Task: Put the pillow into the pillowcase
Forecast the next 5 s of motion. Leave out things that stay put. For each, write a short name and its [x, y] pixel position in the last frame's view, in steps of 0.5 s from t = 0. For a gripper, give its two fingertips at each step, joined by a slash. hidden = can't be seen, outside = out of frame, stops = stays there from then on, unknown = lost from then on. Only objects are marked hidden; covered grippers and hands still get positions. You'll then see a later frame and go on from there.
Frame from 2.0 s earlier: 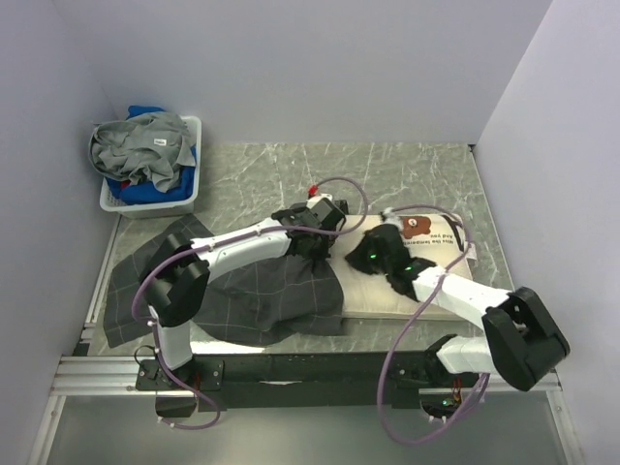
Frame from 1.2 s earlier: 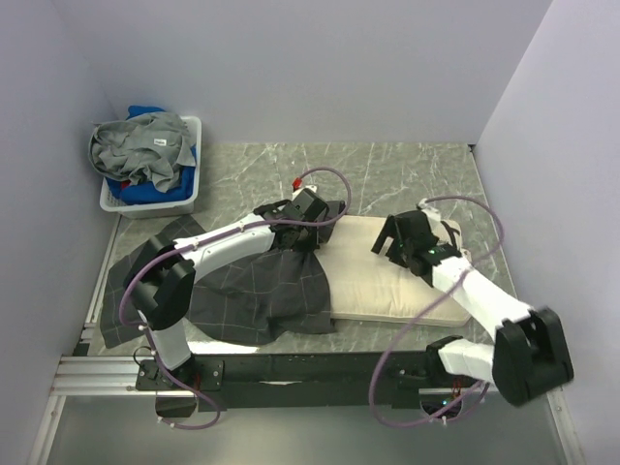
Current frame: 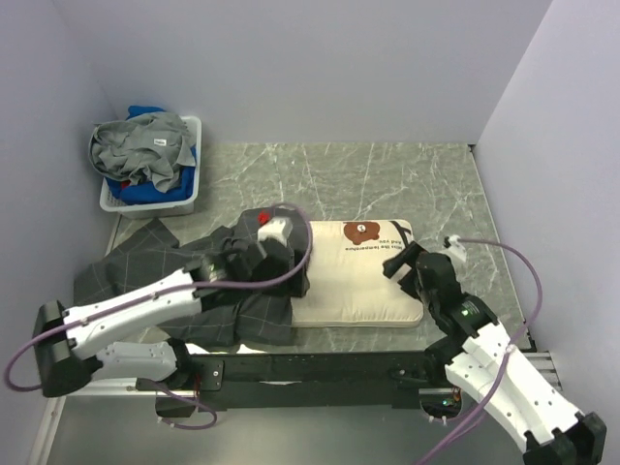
dark grey checked pillowcase: [194, 281] [195, 279] [196, 278] [196, 278] [197, 280] [209, 272] [227, 255] [233, 251] [235, 250] [234, 250] [249, 245]
robot's left gripper: [279, 281]/[308, 284] [270, 332]/[297, 335] [318, 300]/[326, 301] [257, 329]/[285, 331] [277, 326]/[277, 326] [341, 230]/[341, 230] [336, 207]/[336, 207] [325, 193]/[325, 193] [324, 193]/[324, 193] [326, 190]/[326, 190] [330, 201]/[357, 209]
robot's right gripper: [385, 263]/[410, 281] [386, 275]/[409, 295] [386, 281]/[386, 281] [385, 283]/[385, 283] [385, 284]/[385, 284] [379, 277]/[379, 277] [354, 247]/[372, 255] [335, 259]/[361, 245] [316, 288]/[343, 265] [325, 265]/[326, 264] [335, 244]/[336, 244]

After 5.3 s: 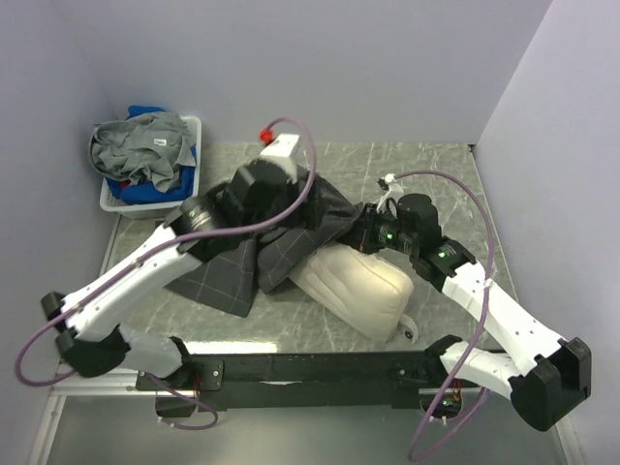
cream pillow with bear print: [344, 282] [344, 282] [349, 282] [357, 280] [345, 284] [325, 292] [320, 293] [322, 290] [321, 276] [328, 267] [332, 265]
dark grey checked pillowcase: [257, 242] [250, 229] [252, 227] [266, 233] [260, 241] [244, 244] [247, 241] [256, 233] [266, 215] [268, 211] [268, 209]
robot's left gripper: [294, 202]/[326, 208] [262, 256]/[293, 260] [274, 254]/[304, 258] [327, 260]/[327, 260] [344, 279]/[344, 279] [309, 254]/[309, 254] [307, 248]/[307, 248] [321, 247]/[321, 247] [333, 236]/[334, 236] [264, 240]/[288, 237] [250, 271]/[277, 269]
robot's right gripper: [338, 236]/[339, 236] [336, 234]/[337, 234] [337, 232]/[338, 232] [341, 225]/[342, 225] [336, 225]/[337, 225] [336, 207]/[363, 216] [370, 266]/[394, 282] [360, 297]/[378, 315] [353, 289]/[359, 296] [364, 275]/[364, 275] [364, 273]/[365, 274]

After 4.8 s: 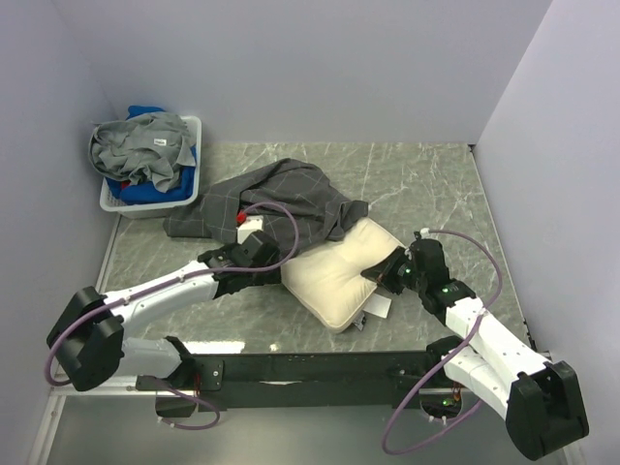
cream pillow with bear print: [332, 266] [331, 262] [346, 257] [344, 253] [339, 266] [314, 286] [296, 274] [299, 270] [304, 267] [305, 266] [298, 272]
dark grey checked pillowcase: [268, 210] [268, 208] [271, 221] [253, 247] [256, 240] [228, 238] [230, 225] stops
robot's left gripper: [248, 274]/[275, 273] [261, 263]/[265, 262] [313, 259]/[313, 259] [331, 217]/[331, 217] [319, 208]/[319, 208] [318, 174]/[318, 174] [297, 205]/[297, 205] [303, 196]/[303, 196] [309, 192]/[309, 192] [312, 191]/[312, 191] [313, 196]/[313, 196]
robot's right gripper: [364, 273]/[364, 273] [363, 268]/[364, 269] [372, 252]/[373, 253] [385, 232]/[389, 236] [364, 249]/[385, 257] [319, 270]/[339, 271] [333, 245]/[354, 249] [371, 243]/[391, 232] [362, 275]/[377, 255] [349, 281]/[363, 261] [337, 298]/[348, 275]

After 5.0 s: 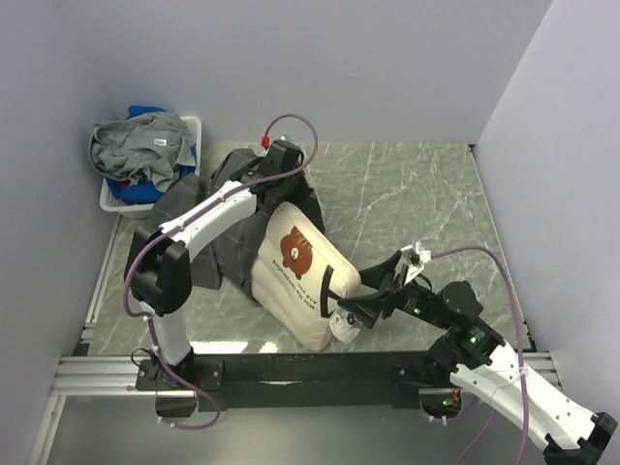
cream pillow with bear print: [298, 272] [288, 277] [305, 273] [314, 267] [341, 239] [377, 196] [357, 200] [335, 206] [335, 192] [339, 176] [337, 171]
dark grey checked pillowcase: [233, 223] [229, 224] [247, 224] [251, 224] [278, 218] [344, 227] [296, 216] [244, 203] [242, 222] [246, 245] [255, 250]
robot's left gripper: [313, 196]/[313, 196] [318, 205]/[318, 205] [294, 215]/[324, 211] [262, 240]/[288, 244] [359, 213]/[359, 213] [339, 176]/[339, 176] [317, 146]/[317, 146] [295, 123]/[295, 123] [293, 124]/[293, 124] [296, 127]/[296, 127] [299, 131]/[299, 131]
robot's right gripper: [337, 298]/[348, 275] [327, 284]/[343, 277] [364, 270]/[366, 271] [361, 263]/[363, 263] [394, 192]/[397, 193] [429, 135]/[431, 137] [427, 140]/[429, 142] [399, 155]/[417, 171] [365, 225]/[376, 238] [347, 208]/[351, 222] [319, 216]/[323, 231]

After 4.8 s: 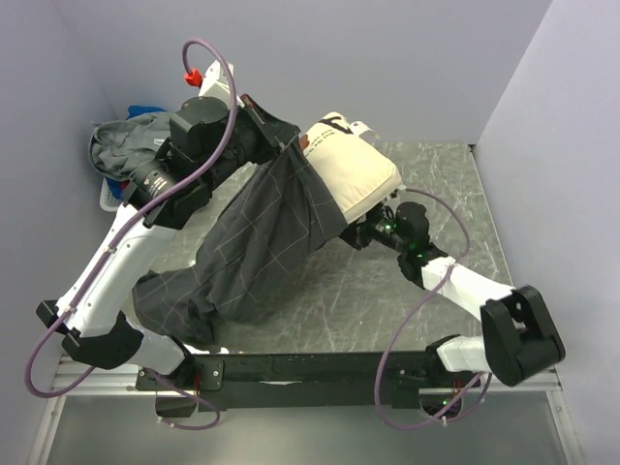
cream pillow with bear print: [336, 179] [337, 154] [337, 129] [342, 102] [335, 91] [320, 132] [344, 160] hidden hidden hidden hidden
dark grey checked pillowcase: [247, 252] [272, 245] [313, 221] [356, 178] [322, 173] [316, 179] [322, 175] [377, 191] [340, 201] [308, 228] [350, 245]
robot's left gripper: [298, 127]/[298, 127] [297, 129]/[297, 129] [270, 116]/[270, 116] [266, 80]/[266, 80] [279, 77]/[279, 77] [278, 56]/[278, 56] [203, 58]/[203, 58] [381, 113]/[381, 113] [221, 115]/[222, 115] [202, 192]/[202, 192] [293, 202]/[293, 202]
robot's right gripper: [326, 213]/[331, 228] [322, 215]/[322, 215] [382, 109]/[382, 109] [377, 91]/[377, 91] [419, 73]/[419, 73] [464, 47]/[464, 47] [431, 63]/[431, 63] [523, 45]/[523, 45] [437, 33]/[437, 33] [301, 155]/[301, 155] [376, 111]/[376, 111]

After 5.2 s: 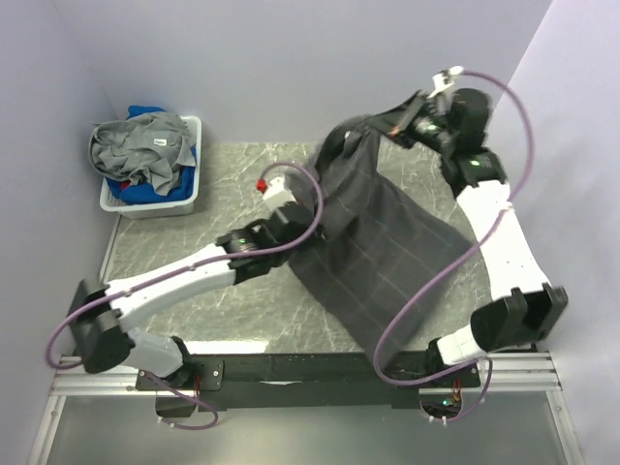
dark grey checked pillowcase: [376, 247] [397, 274] [391, 271] [387, 272] [381, 262] [350, 223] [358, 221] [362, 223] [353, 214] stops
robot's left gripper: [321, 226]/[321, 226] [269, 258]/[269, 258] [289, 329]/[289, 329] [273, 314]/[273, 314] [263, 305]/[263, 305] [271, 325]/[271, 325] [311, 331]/[328, 327] [279, 288]/[297, 280] [232, 277]/[251, 258] [237, 259]/[246, 250] [240, 225]/[240, 225]
robot's right gripper: [366, 121]/[366, 121] [338, 255]/[338, 255] [314, 194]/[314, 194] [332, 251]/[360, 254] [384, 259]/[398, 278] [361, 208]/[378, 222] [358, 220]/[381, 229] [373, 255]/[394, 271] [389, 195]/[410, 210] [315, 288]/[337, 285] [297, 296]/[313, 293]

